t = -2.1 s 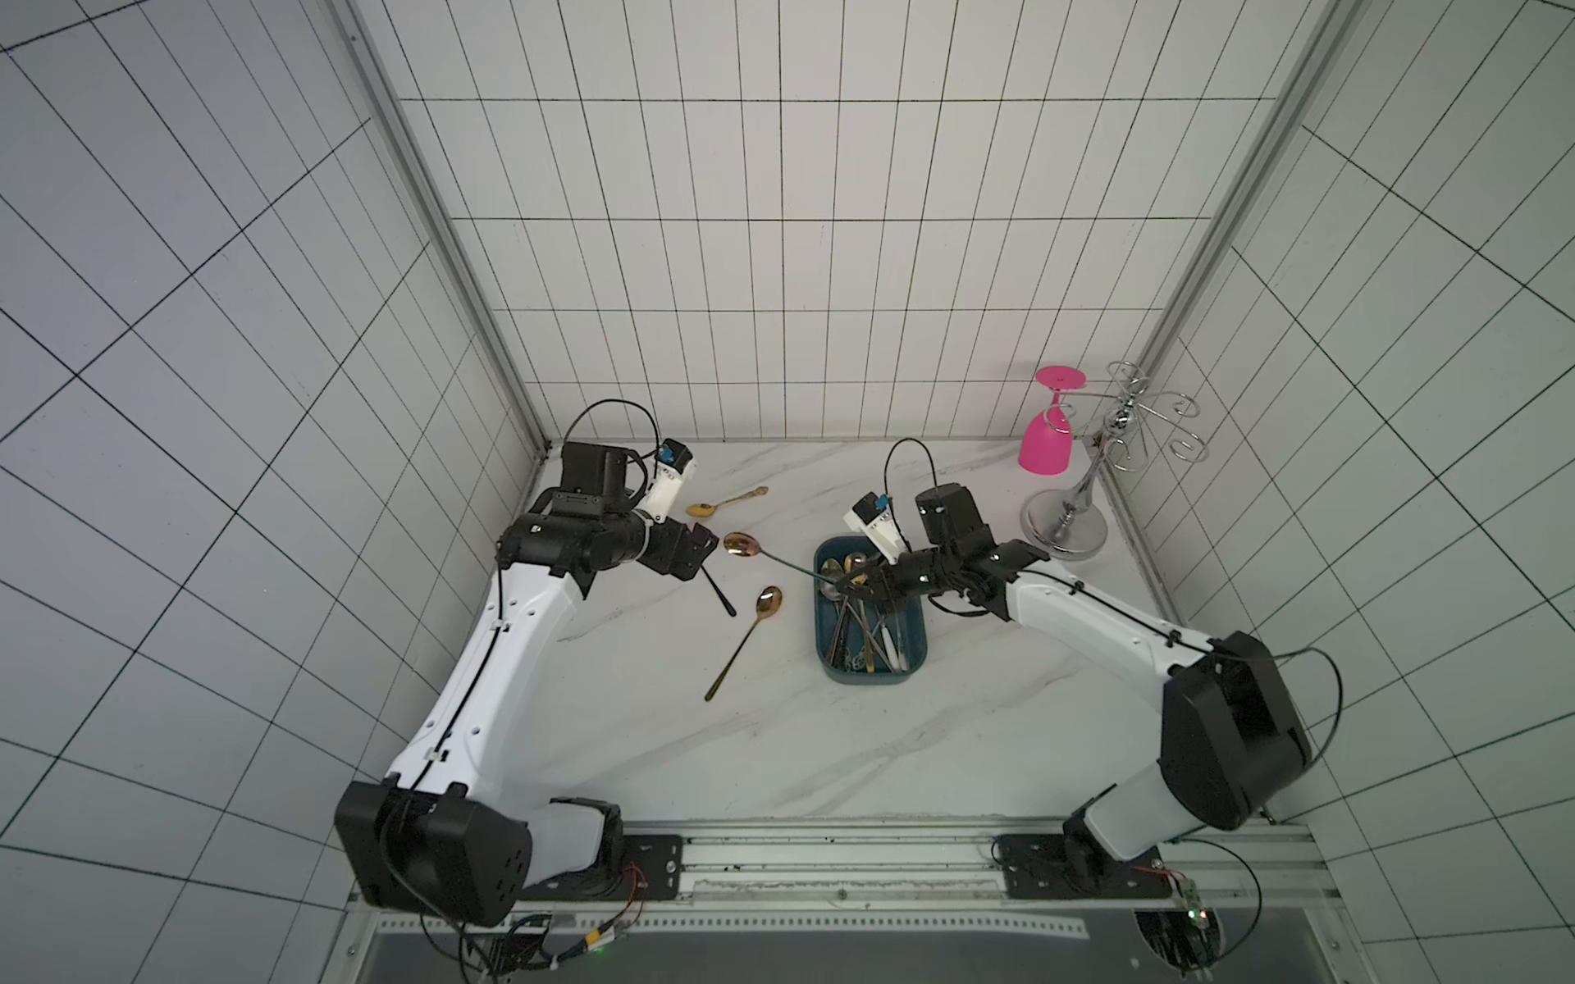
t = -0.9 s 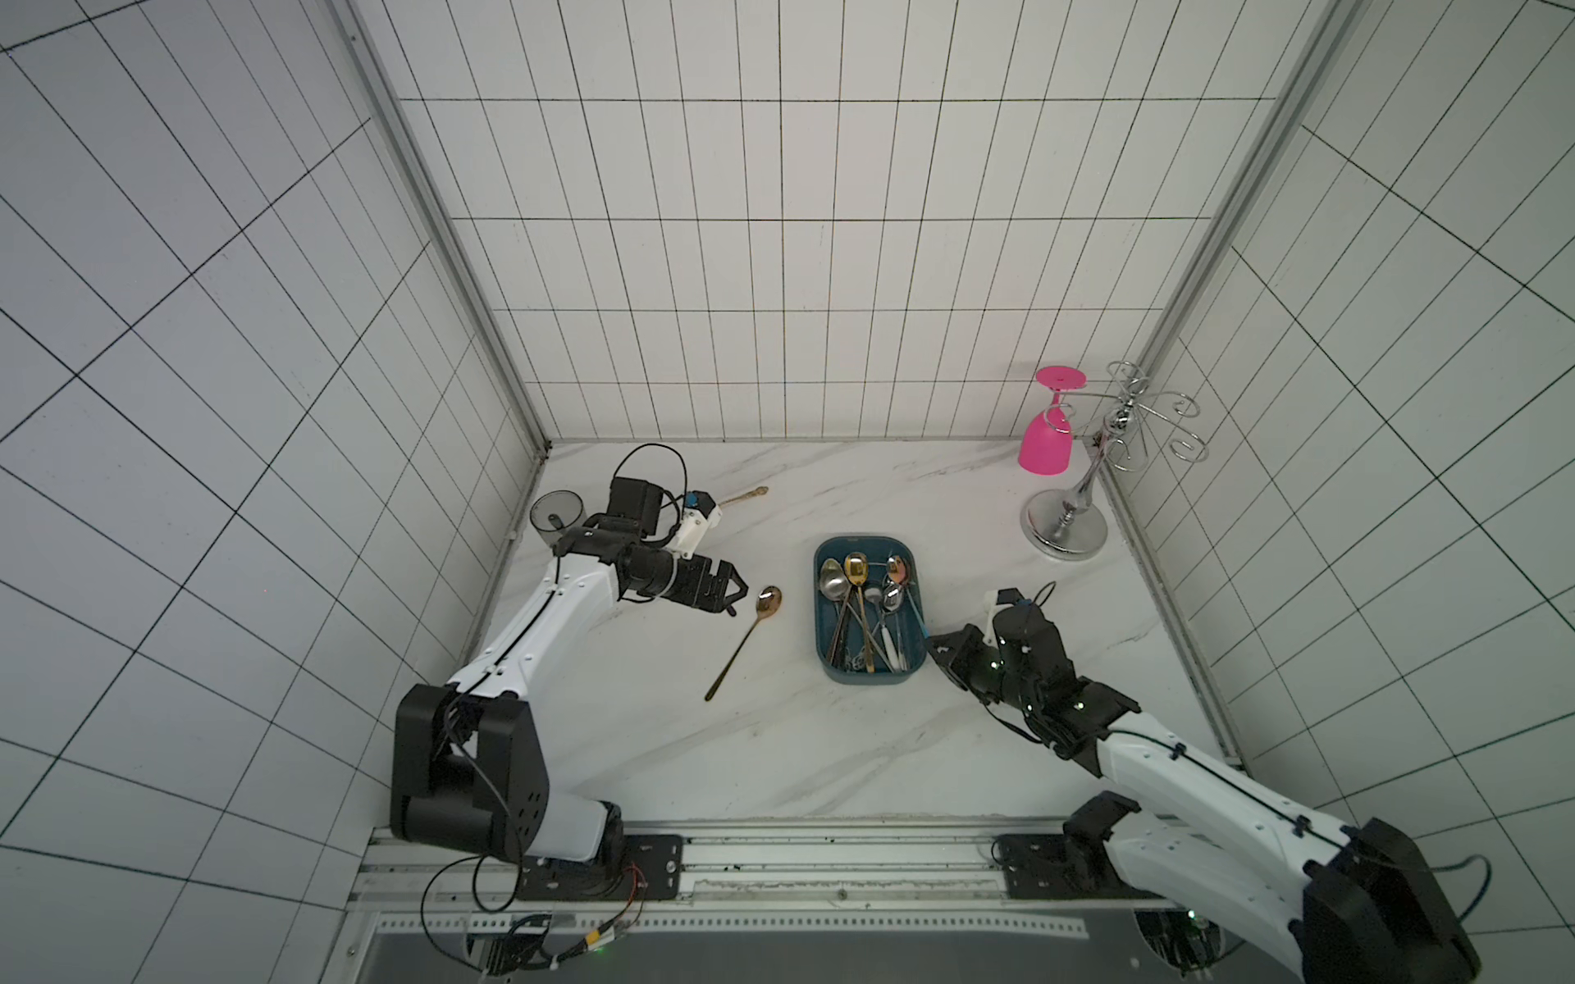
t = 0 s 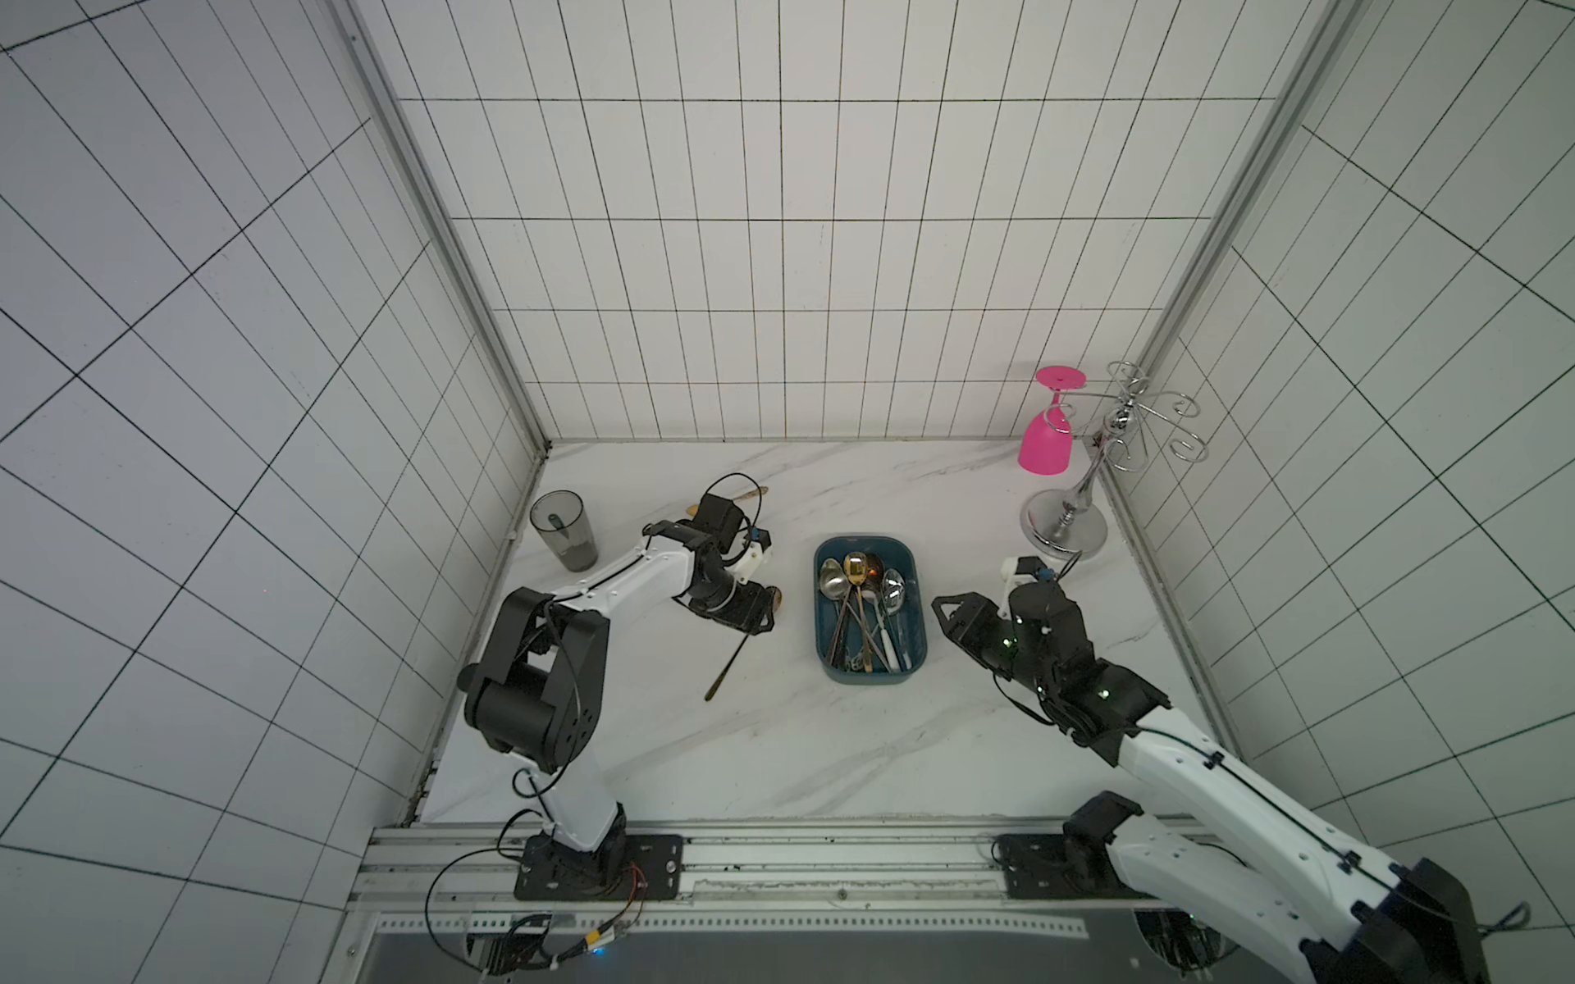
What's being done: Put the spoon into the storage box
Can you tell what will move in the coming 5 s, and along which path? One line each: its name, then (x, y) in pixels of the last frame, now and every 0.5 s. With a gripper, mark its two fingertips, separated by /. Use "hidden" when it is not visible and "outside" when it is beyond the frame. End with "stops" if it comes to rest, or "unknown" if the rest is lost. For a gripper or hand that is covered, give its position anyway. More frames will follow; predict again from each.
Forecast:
long copper spoon: (746, 637) (746, 637) (746, 637) (748, 639) (781, 592) (825, 566) (866, 591) (879, 609) stops
robot's left gripper: (738, 616)/(771, 627) (749, 619)/(771, 628) (748, 627)/(759, 630) (755, 628)/(756, 629) (784, 576)/(786, 577) (830, 539)/(831, 539) (869, 570)/(870, 570) (879, 590)/(890, 583) (852, 552)/(881, 537) (760, 538)/(799, 516) (680, 547)/(722, 524)
robot's right gripper: (935, 601)/(952, 615) (956, 583)/(1007, 594) (973, 582)/(1037, 589) (977, 581)/(1042, 589) (982, 577)/(1048, 586) (988, 581)/(1055, 591) (991, 586)/(1059, 596) (996, 588)/(1064, 598) (999, 588)/(1066, 598) (1008, 586)/(1080, 595) (1013, 587)/(1086, 594)

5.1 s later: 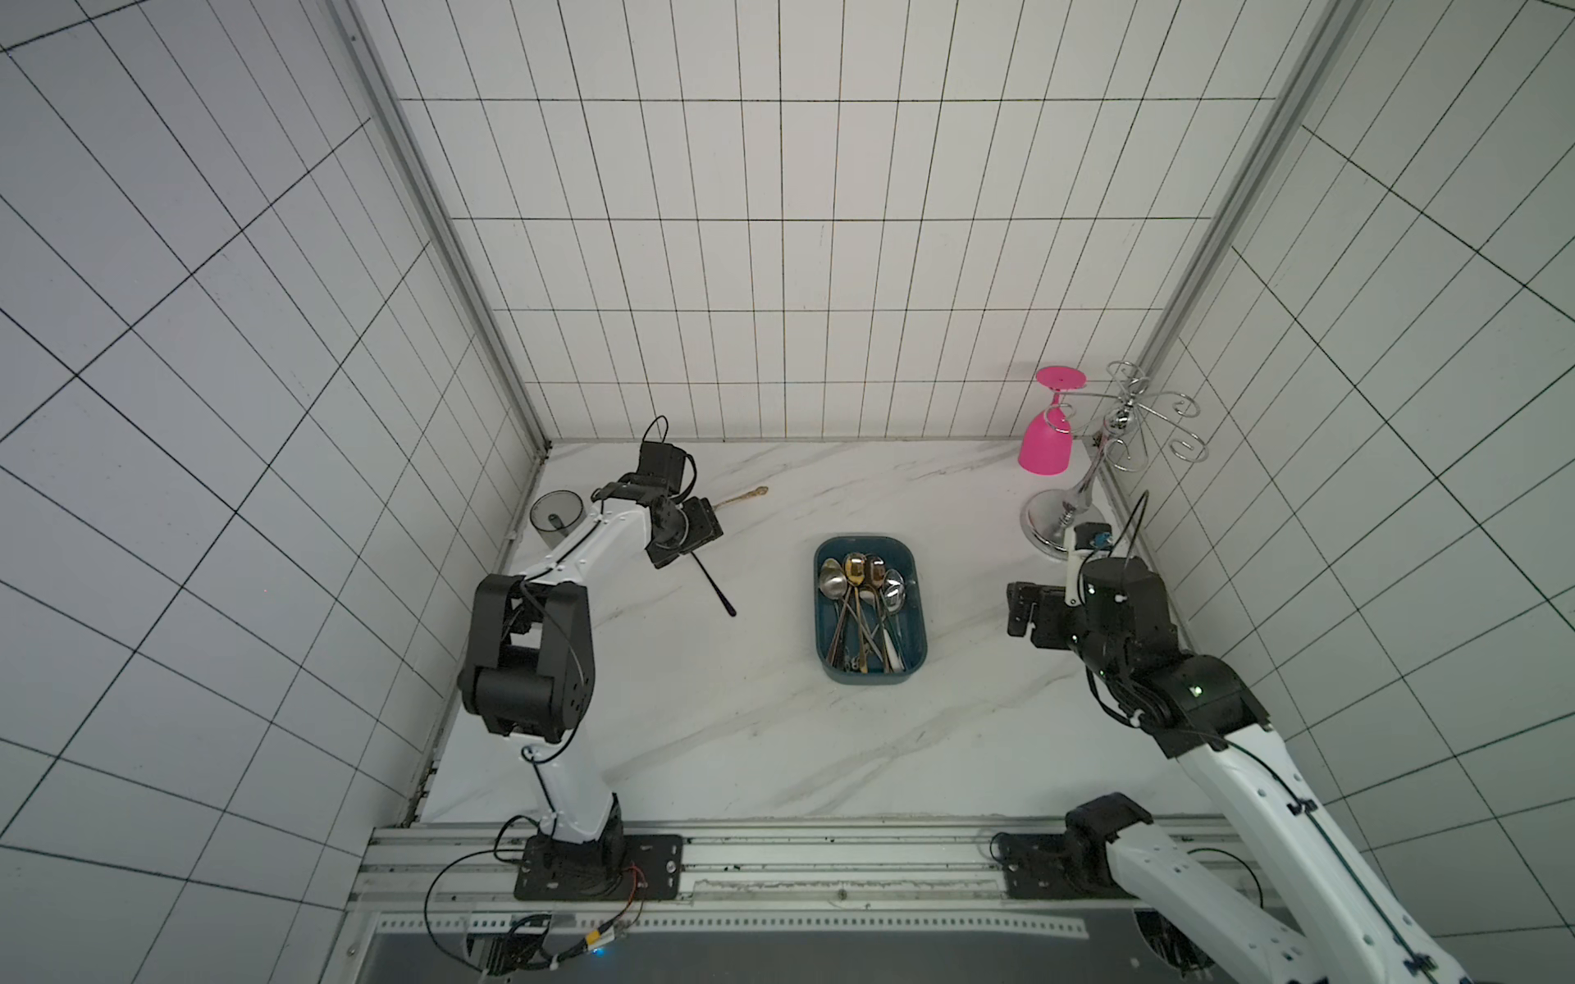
purple spoon with dark handle: (704, 568) (704, 568) (704, 568) (704, 573) (726, 588) (775, 586) (823, 589) (852, 610) stops
robot's left gripper: (677, 550)/(714, 531) (680, 570)/(717, 556) (693, 563)/(709, 557) (699, 561)/(700, 560) (718, 583)/(718, 583) (756, 559)/(757, 559) (843, 547)/(844, 547) (854, 581)/(854, 580) (831, 572)/(863, 569) (720, 490)/(771, 488) (638, 480)/(683, 472)

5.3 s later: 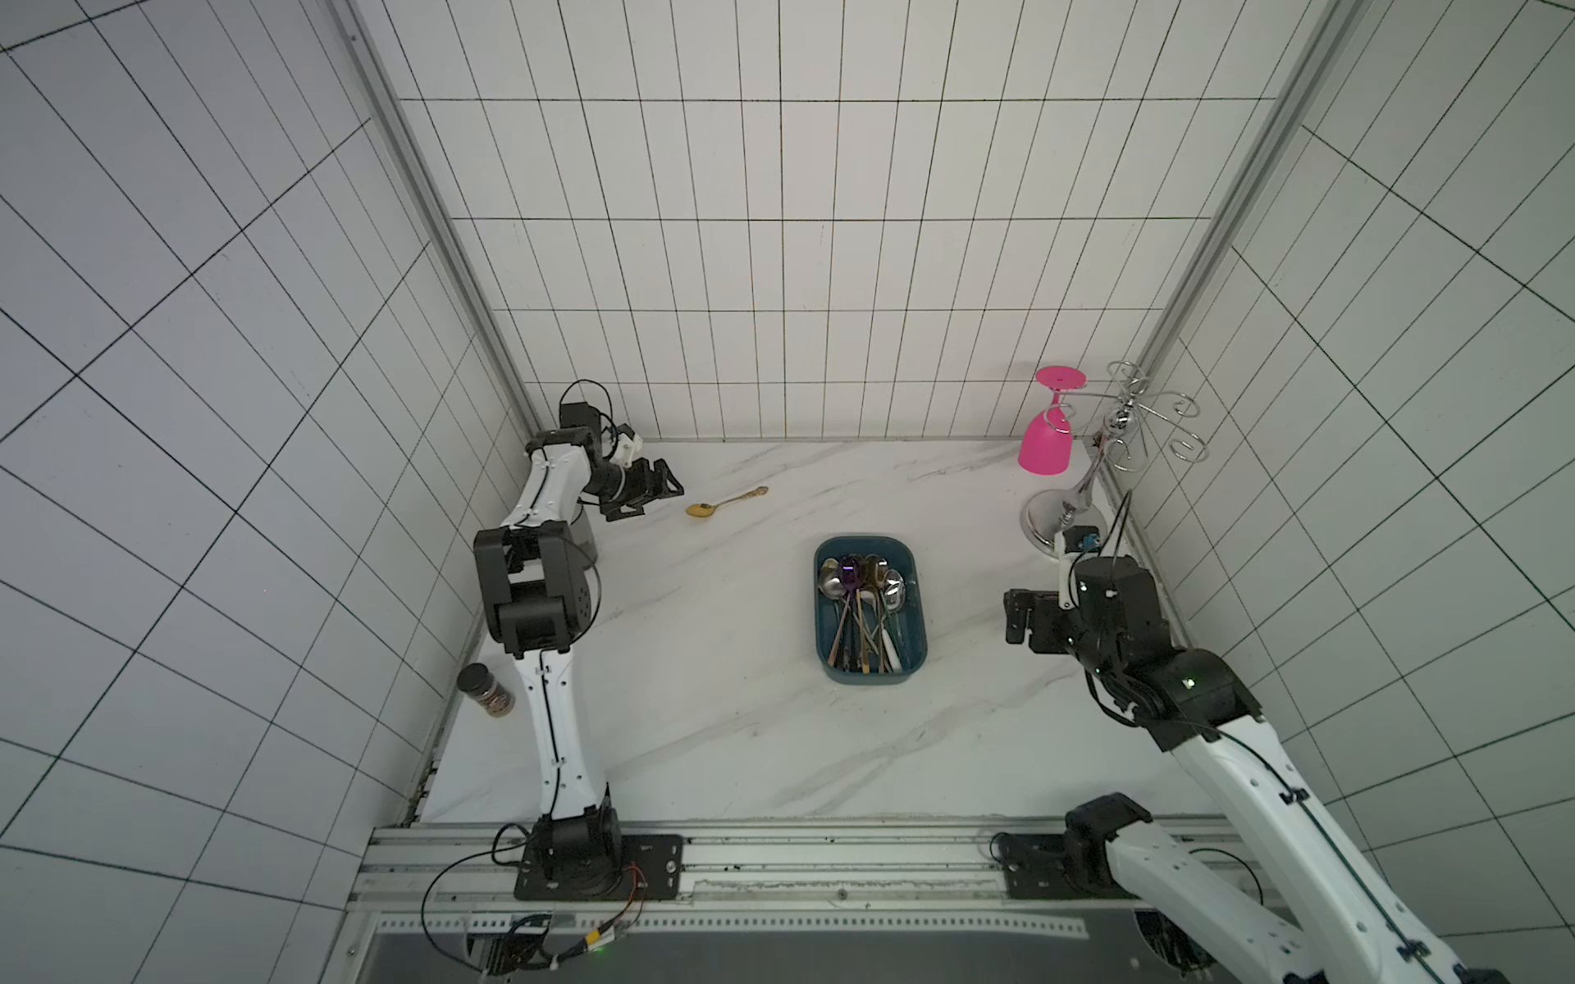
ornate gold spoon: (724, 502) (724, 502) (724, 502) (727, 499) (728, 497) (733, 512) (733, 507) (784, 538) (821, 563) (836, 575) (840, 581)
robot's left gripper: (645, 508)/(683, 492) (662, 517)/(684, 503) (684, 515)/(697, 506) (696, 511)/(701, 507) (699, 507)/(699, 507) (700, 522)/(701, 522) (695, 510)/(696, 510) (734, 528)/(735, 528) (797, 547)/(798, 547) stops
robot's right gripper: (1007, 598)/(1079, 599) (1008, 598)/(1080, 599) (1006, 598)/(1077, 600) (1005, 598)/(1077, 600) (1006, 598)/(1077, 600) (1005, 599)/(1076, 600) (968, 589)/(1024, 577) (897, 589)/(934, 549) (855, 594)/(882, 556) (861, 579)/(884, 576) (856, 596)/(863, 595)

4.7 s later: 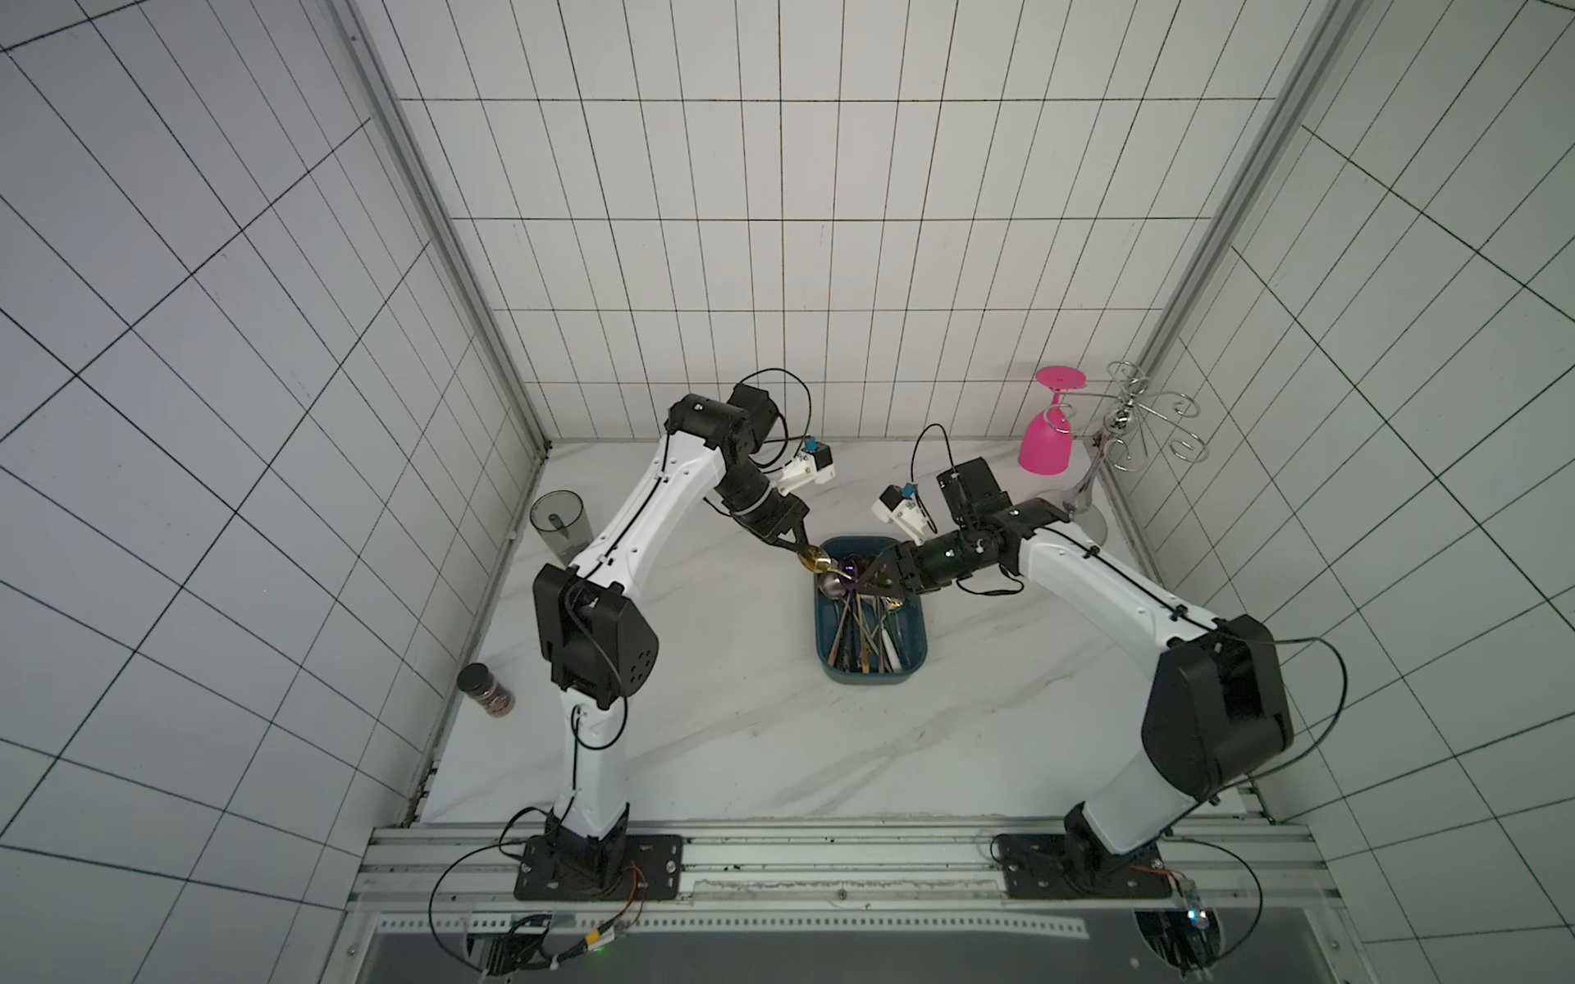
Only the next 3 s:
ornate gold spoon: (839, 578) (842, 582) (859, 582) (883, 581) (882, 592) (881, 603) (881, 608)
robot's left gripper: (805, 549)/(806, 549) (809, 545)/(810, 545) (770, 504)/(812, 526) (687, 517)/(741, 533) (644, 536)/(701, 543) (623, 550)/(679, 549) (609, 563)/(666, 559)
robot's right gripper: (856, 589)/(874, 587) (851, 601)/(852, 600) (870, 611)/(871, 611) (878, 594)/(880, 595) (880, 595)/(894, 601) (920, 572)/(959, 573) (1002, 561)/(1069, 559)

